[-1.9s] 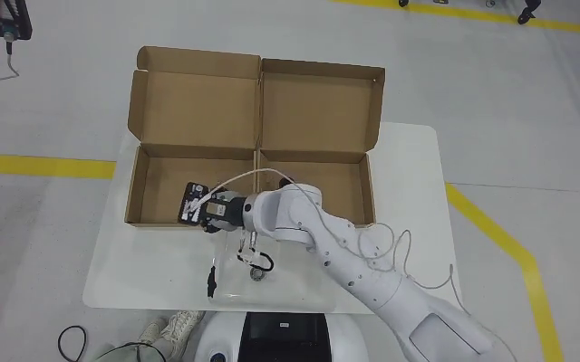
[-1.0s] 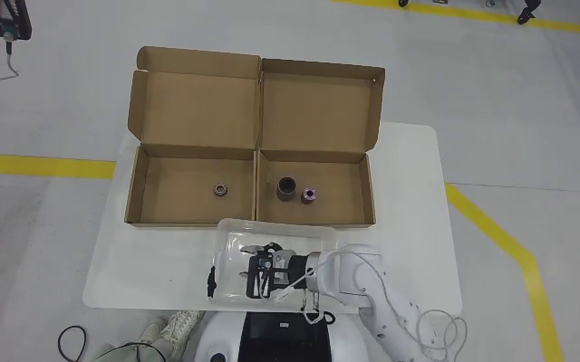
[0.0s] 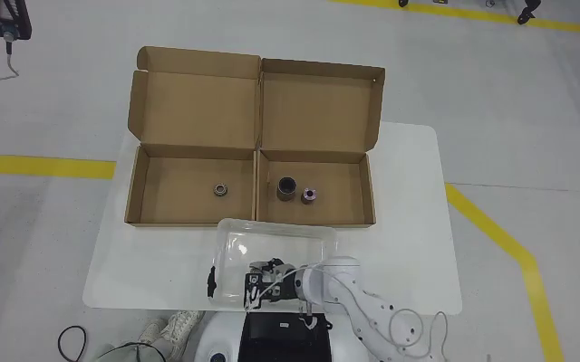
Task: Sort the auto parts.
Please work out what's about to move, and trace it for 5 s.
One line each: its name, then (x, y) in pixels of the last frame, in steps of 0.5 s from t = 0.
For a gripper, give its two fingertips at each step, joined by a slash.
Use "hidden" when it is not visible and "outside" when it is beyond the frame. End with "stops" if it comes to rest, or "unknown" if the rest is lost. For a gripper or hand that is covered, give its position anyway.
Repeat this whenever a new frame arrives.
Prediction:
metal roller bearing: hidden hidden hidden (245, 256) (229, 228) (237, 190) (254, 157) (277, 161) (251, 158) (229, 165) (217, 171)
robot's right gripper: (253, 294)/(254, 267) (254, 291)/(256, 262) (253, 275)/(254, 270) (243, 264)/(244, 259) (231, 240)/(232, 234) (222, 185)/(223, 179) (262, 168)/(263, 162) (284, 172)/(285, 166) (254, 166)/(256, 161) (223, 169)/(226, 165) (210, 186)/(212, 182)

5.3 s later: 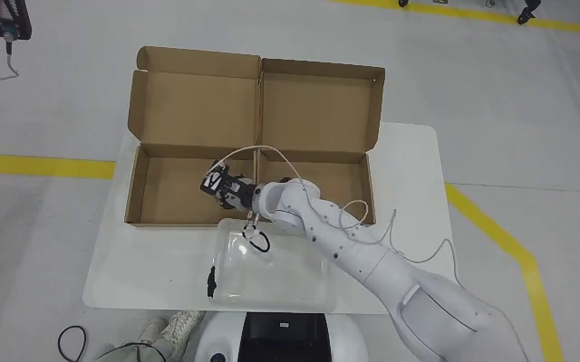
robot's right gripper: (212, 190)/(214, 187) (222, 187)/(224, 184) (225, 184)/(228, 178) (209, 185)/(223, 163) (198, 187)/(210, 163) (228, 192)/(241, 165) (276, 212)/(305, 170) (313, 225)/(356, 178) (354, 240)/(409, 204) (366, 245)/(427, 211) (366, 245)/(427, 211)

